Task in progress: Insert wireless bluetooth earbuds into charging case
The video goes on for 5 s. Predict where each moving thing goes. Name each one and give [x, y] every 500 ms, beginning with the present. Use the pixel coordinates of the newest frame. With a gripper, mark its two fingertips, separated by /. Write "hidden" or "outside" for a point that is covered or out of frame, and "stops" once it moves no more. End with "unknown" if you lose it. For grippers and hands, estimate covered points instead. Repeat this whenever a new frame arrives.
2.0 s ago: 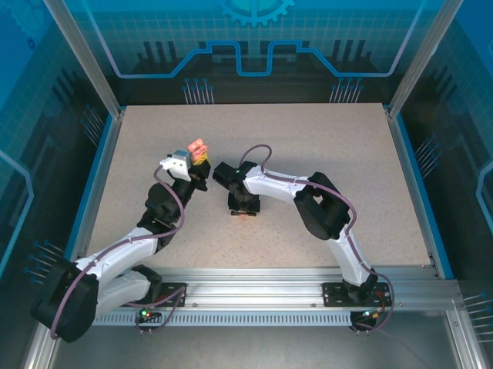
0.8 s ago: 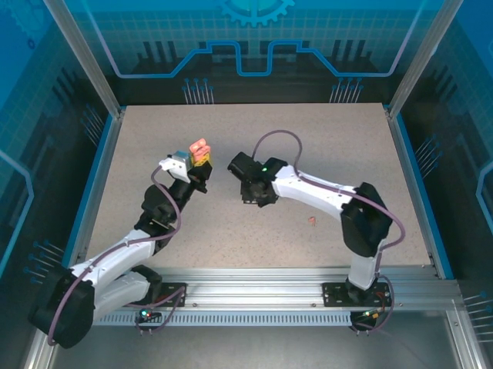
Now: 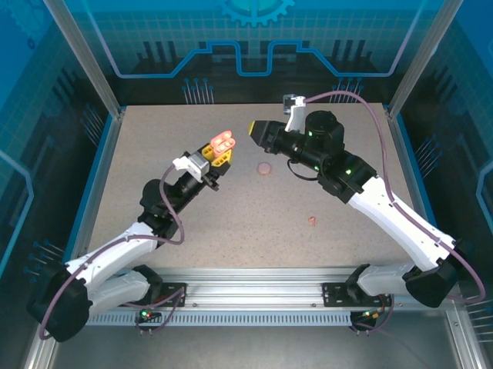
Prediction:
pink earbud charging case: [223, 144] [231, 134] [232, 131] [231, 131] [232, 131] [233, 132] [234, 134] [233, 132] [229, 131] stops
robot's left gripper: [222, 142]/[228, 147] [233, 131]/[239, 136] [233, 130]/[238, 135] [232, 129]/[238, 134] [233, 130]/[239, 135] [234, 132]/[239, 136] [235, 133]/[240, 137] [234, 132]/[240, 137] [229, 131]/[235, 135] stops
robot's right gripper: [253, 119]/[257, 121] [239, 117]/[242, 116] [234, 125]/[237, 124] [231, 124]/[235, 124] [232, 124]/[236, 124] [233, 126]/[236, 125] [233, 127]/[240, 127] [230, 124]/[245, 125] [305, 128]/[321, 138] [303, 191]/[321, 194] [301, 209]/[318, 211]

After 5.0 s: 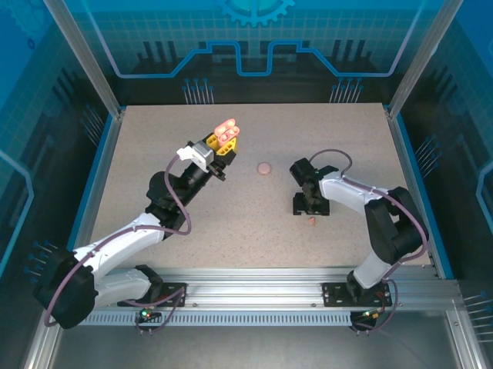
robot's right gripper: [301, 209]/[319, 210] [300, 215]/[316, 217] [303, 215]/[318, 218] [307, 215]/[319, 217] [309, 215]/[318, 217] [310, 216]/[318, 217] [312, 214]/[317, 215] [310, 211]/[315, 212] [307, 215]/[315, 216] [308, 215]/[314, 216] [306, 196]/[311, 197]

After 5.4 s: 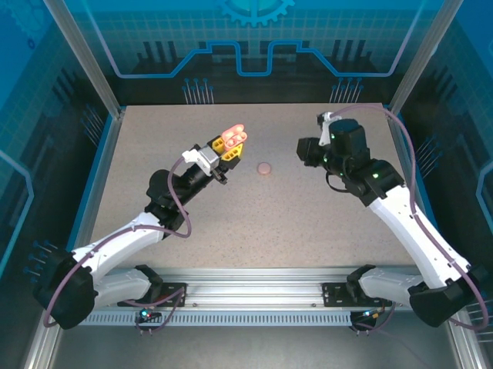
pink earbud charging case: [234, 137] [237, 136] [241, 136] [243, 135] [243, 135] [243, 135] [245, 135] [245, 135] [245, 135] [245, 135] [246, 141]
pink wireless earbud: [231, 142] [235, 141] [238, 140] [240, 140] [240, 139] [240, 139] [242, 141] [242, 141] [241, 140] [241, 141] [243, 146]
pink wireless earbud: hidden hidden hidden hidden [249, 130] [249, 131] [250, 134] [250, 135] [250, 135] [251, 136] [253, 142]
robot's left gripper: [234, 135]/[239, 141] [242, 135]/[247, 140] [244, 133]/[249, 139] [245, 134]/[250, 139] [244, 133]/[249, 139] [244, 133]/[249, 138] [245, 134]/[250, 139] [245, 134]/[250, 139] [244, 134]/[250, 139] [244, 134]/[250, 139] [246, 141]/[251, 146]
robot's right gripper: [302, 139]/[308, 140] [273, 111]/[280, 109] [256, 115]/[262, 110] [249, 121]/[254, 117] [252, 121]/[258, 118] [250, 124]/[256, 120] [252, 130]/[257, 125] [249, 133]/[259, 125] [252, 136]/[267, 124] [264, 100]/[282, 93] [241, 107]/[257, 105]

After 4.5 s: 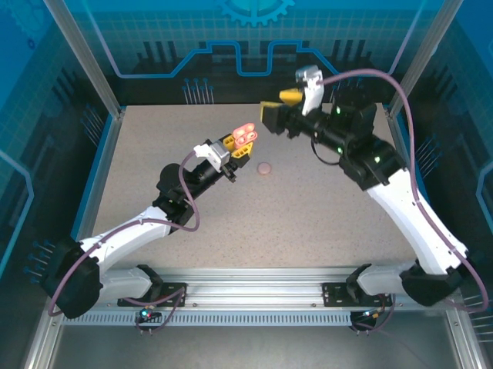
pink earbud charging case: [245, 135] [246, 141] [251, 146] [247, 141] [249, 143] [252, 147] [244, 159] [233, 172] hidden [235, 178] [235, 178]
pink wireless earbud: [241, 141] [243, 146] [247, 150] [244, 146] [244, 148] hidden hidden hidden hidden hidden hidden
pink wireless earbud: [251, 136] [253, 142] [257, 146] [253, 142] [254, 143] hidden hidden hidden hidden hidden hidden
robot's left gripper: [244, 134]/[250, 140] [246, 141]/[251, 146] [250, 143]/[255, 149] [247, 141]/[252, 146] [249, 142]/[253, 147] [252, 145]/[257, 150] [246, 167]/[251, 168] [234, 175]/[238, 174] [228, 179]/[239, 174] [187, 157]/[212, 152] [154, 166]/[182, 165]
robot's right gripper: [264, 99]/[282, 92] [241, 108]/[257, 105] [258, 126]/[273, 124] [255, 111]/[272, 109] [243, 113]/[258, 110] [263, 132]/[282, 129] [303, 157]/[321, 163] [310, 167]/[328, 174] [314, 166]/[333, 174] [327, 149]/[354, 161] [330, 169]/[358, 172]

